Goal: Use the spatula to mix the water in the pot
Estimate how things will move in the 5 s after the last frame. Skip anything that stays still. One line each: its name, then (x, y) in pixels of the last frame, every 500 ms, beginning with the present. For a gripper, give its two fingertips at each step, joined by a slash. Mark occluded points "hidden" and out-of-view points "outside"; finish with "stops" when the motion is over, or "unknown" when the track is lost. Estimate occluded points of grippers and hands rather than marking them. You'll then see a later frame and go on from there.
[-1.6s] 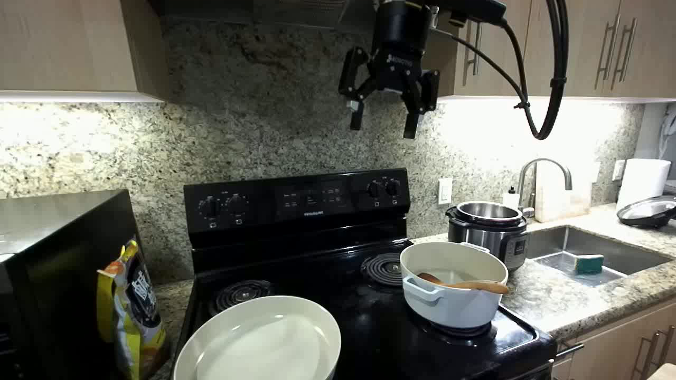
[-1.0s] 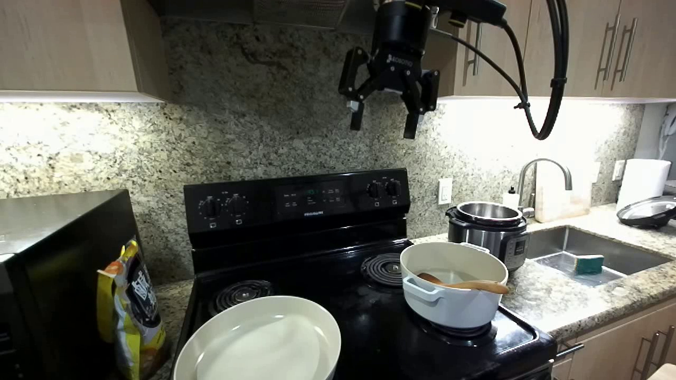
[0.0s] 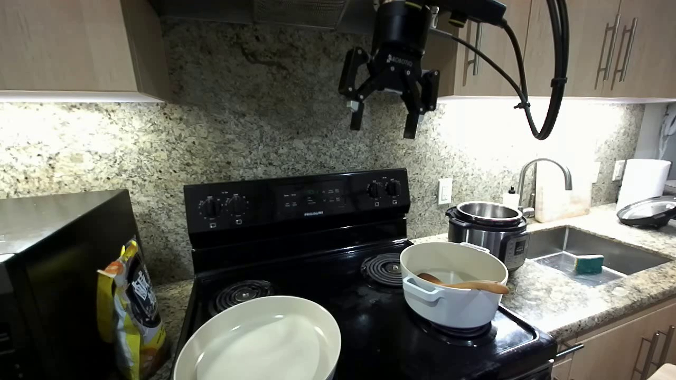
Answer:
gripper: (407, 137)/(357, 130) (407, 137)/(357, 130) (413, 139)/(364, 133) (448, 158)/(404, 159) (473, 168)/(431, 170) (467, 176)/(426, 178) (480, 212)/(439, 213) (499, 234)/(457, 237) (501, 245)/(460, 248) (511, 267)/(472, 271) (503, 279)/(465, 283)

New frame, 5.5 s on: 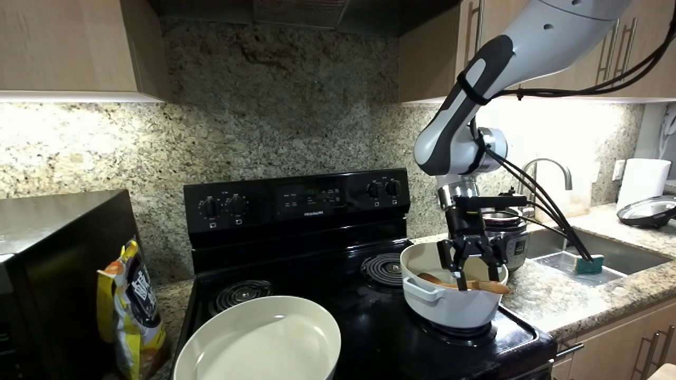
wooden spatula: (463, 284) (465, 284) (466, 284) (472, 278) (494, 274) (478, 276) (481, 276) (491, 276) (502, 276) (493, 275) (472, 275)
gripper: (495, 288)/(465, 292) (486, 286)/(474, 288) (485, 286)/(476, 287) (493, 275)/(484, 275) (518, 267)/(509, 268) (504, 272)/(494, 273) (490, 277)/(482, 278) (491, 279)/(484, 280) (519, 271)/(511, 273) (516, 269)/(507, 270) (495, 270)/(487, 272)

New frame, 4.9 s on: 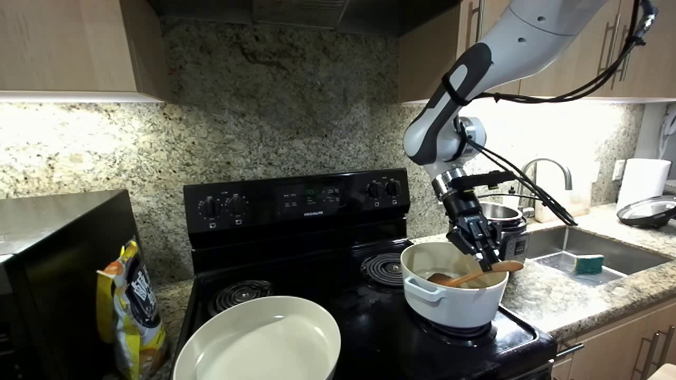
wooden spatula: (473, 275) (469, 273) (486, 265) (491, 266) (490, 265) (490, 264) (482, 265) (466, 267) (458, 268) (474, 266) (485, 264)
gripper: (498, 270)/(489, 272) (488, 267)/(481, 270) (512, 253)/(505, 256) (514, 255)/(506, 258) (491, 262)/(485, 266) (502, 256)/(497, 260) (512, 255)/(505, 258) (480, 264)/(471, 265) (473, 259)/(464, 260) (488, 249)/(479, 250) (503, 251)/(496, 253)

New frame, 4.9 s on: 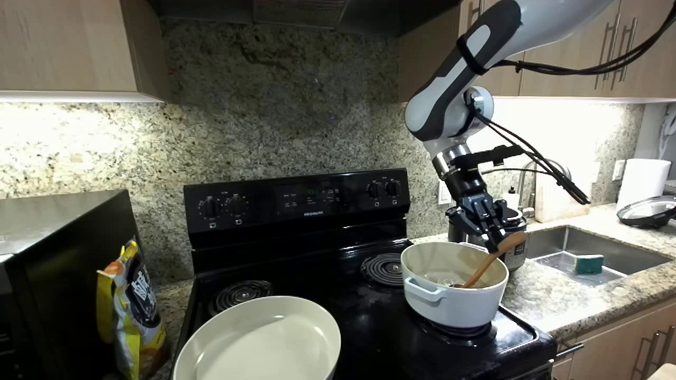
wooden spatula: (486, 264) (481, 265) (476, 267) (473, 269) (483, 267) (491, 264) (486, 265) (478, 269) (483, 267) (486, 266) (474, 271)
gripper: (504, 250)/(496, 252) (497, 253)/(490, 257) (491, 257)/(484, 261) (491, 260)/(484, 263) (503, 257)/(496, 259) (507, 253)/(501, 255) (500, 257)/(494, 260) (495, 262)/(488, 264) (506, 253)/(498, 255) (515, 253)/(508, 255) (501, 262)/(493, 265)

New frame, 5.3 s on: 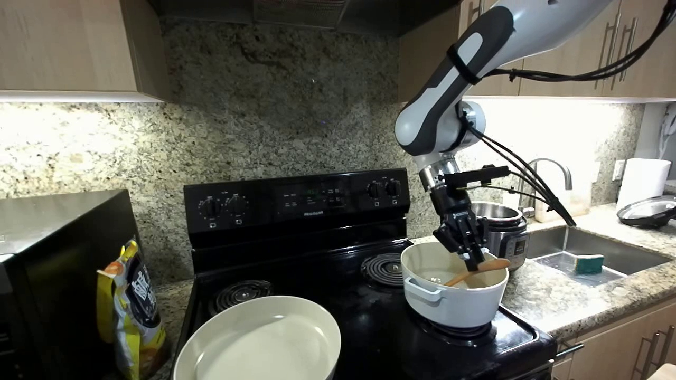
wooden spatula: (466, 274) (468, 274) (468, 275) (464, 277) (461, 278) (470, 275) (487, 271) (476, 268) (464, 266) (462, 262) (477, 259)
gripper: (482, 269)/(475, 271) (479, 266)/(471, 268) (491, 269)/(483, 271) (485, 279)/(477, 282) (479, 274)/(471, 277) (492, 270)/(484, 272) (513, 259)/(505, 262) (507, 254)/(501, 257) (485, 254)/(478, 257) (479, 253)/(472, 256) (495, 244)/(488, 247)

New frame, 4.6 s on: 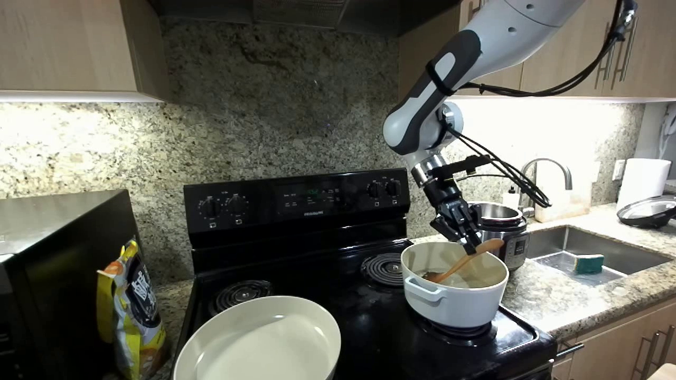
wooden spatula: (462, 262) (481, 259) (480, 264) (473, 267) (467, 268) (481, 266) (475, 267) (465, 271) (466, 272) stops
gripper: (481, 251)/(474, 254) (500, 243)/(493, 246) (501, 252)/(495, 255) (484, 261)/(477, 264) (486, 259)/(478, 261) (501, 256)/(494, 258) (494, 258)/(487, 260) (480, 266)/(472, 268) (489, 265)/(481, 267) (493, 264)/(485, 266) (483, 270)/(475, 273)

